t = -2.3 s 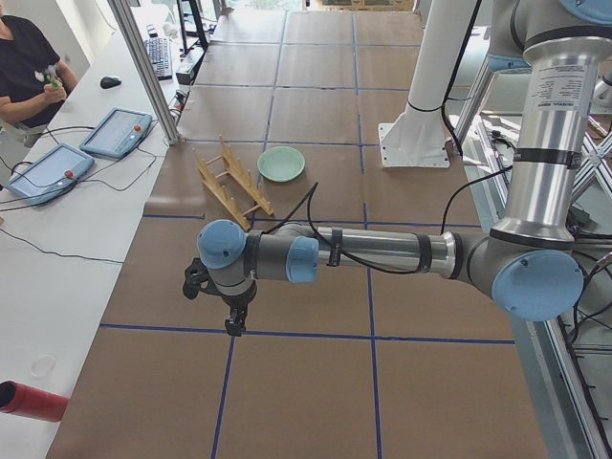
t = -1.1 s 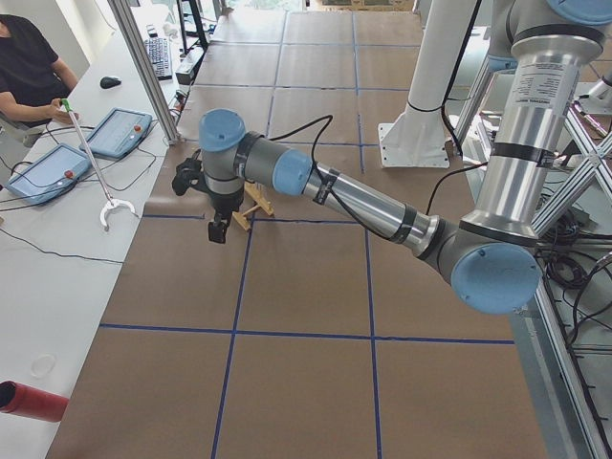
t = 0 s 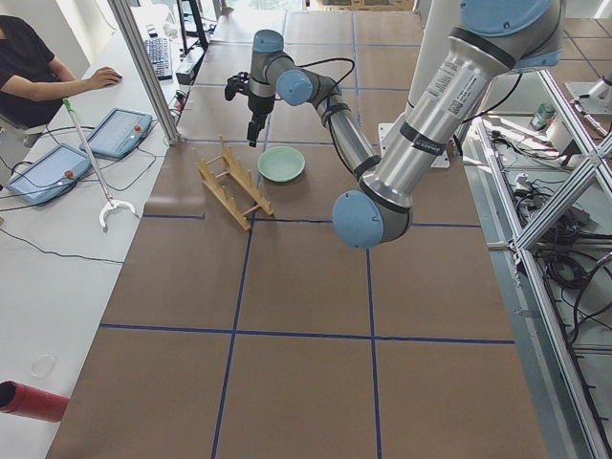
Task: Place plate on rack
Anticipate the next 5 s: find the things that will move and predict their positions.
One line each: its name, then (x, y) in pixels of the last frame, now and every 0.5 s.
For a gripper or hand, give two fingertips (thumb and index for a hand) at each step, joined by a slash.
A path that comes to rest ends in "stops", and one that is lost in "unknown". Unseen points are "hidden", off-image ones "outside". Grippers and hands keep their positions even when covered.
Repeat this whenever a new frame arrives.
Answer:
light green plate: (281, 164) (281, 164) (281, 164) (281, 164) (281, 164) (281, 164) (281, 164) (279, 152) (277, 139) (255, 111) (235, 99)
robot's left gripper: (252, 147)/(260, 130) (260, 143)/(266, 128) (279, 145)/(282, 132) (287, 154)/(288, 140) (287, 157)/(289, 143) (288, 159)/(289, 146) (288, 156)/(289, 151) (288, 149)/(288, 148) (277, 122)/(277, 121) (259, 88)/(259, 88) (225, 67)/(225, 66)

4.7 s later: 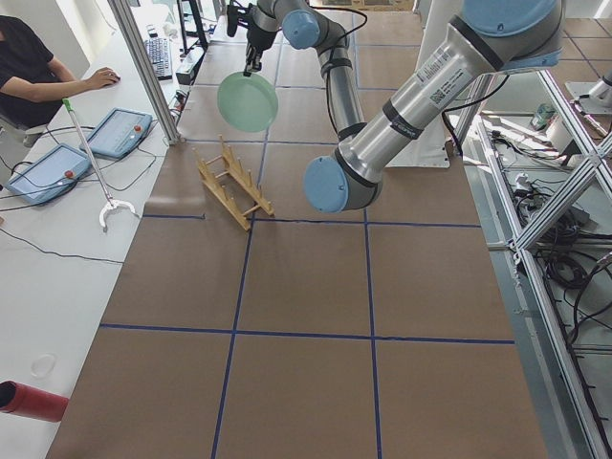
light green plate: (248, 101) (228, 98) (209, 94) (194, 95) (195, 106) (195, 117) (198, 126) (205, 132) (207, 139) (208, 143) (208, 146)
human hand (in image) on the left: (110, 83)/(121, 79) (110, 83)/(121, 79) (111, 83)/(121, 79) (111, 83)/(121, 79) (110, 83)/(121, 79) (110, 83)/(121, 79) (110, 83)/(121, 79) (110, 83)/(121, 79) (111, 83)/(122, 79) (91, 80)/(100, 78) (64, 76)/(69, 76)
robot's left gripper: (247, 78)/(247, 77) (217, 65)/(217, 64) (204, 61)/(204, 60) (186, 72)/(186, 71) (185, 90)/(185, 89) (188, 97)/(188, 96) (196, 103)/(196, 102) (202, 109)/(201, 108) (204, 117)/(204, 116) (204, 122)/(204, 121) (203, 126)/(203, 125)

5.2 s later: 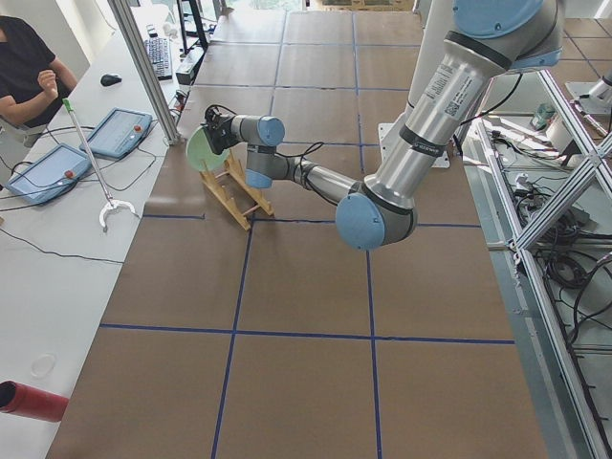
human hand (in image) on the left: (51, 75)/(55, 75) (59, 92)/(67, 99) (65, 103)/(76, 116) stops
robot's left gripper: (205, 133)/(201, 123) (210, 140)/(200, 115) (204, 137)/(201, 109) (202, 142)/(207, 118) (185, 157)/(198, 139) (184, 196)/(201, 177) (202, 258)/(218, 232) (247, 326)/(260, 294) (268, 332)/(277, 298) (259, 343)/(269, 308) (263, 346)/(272, 311)

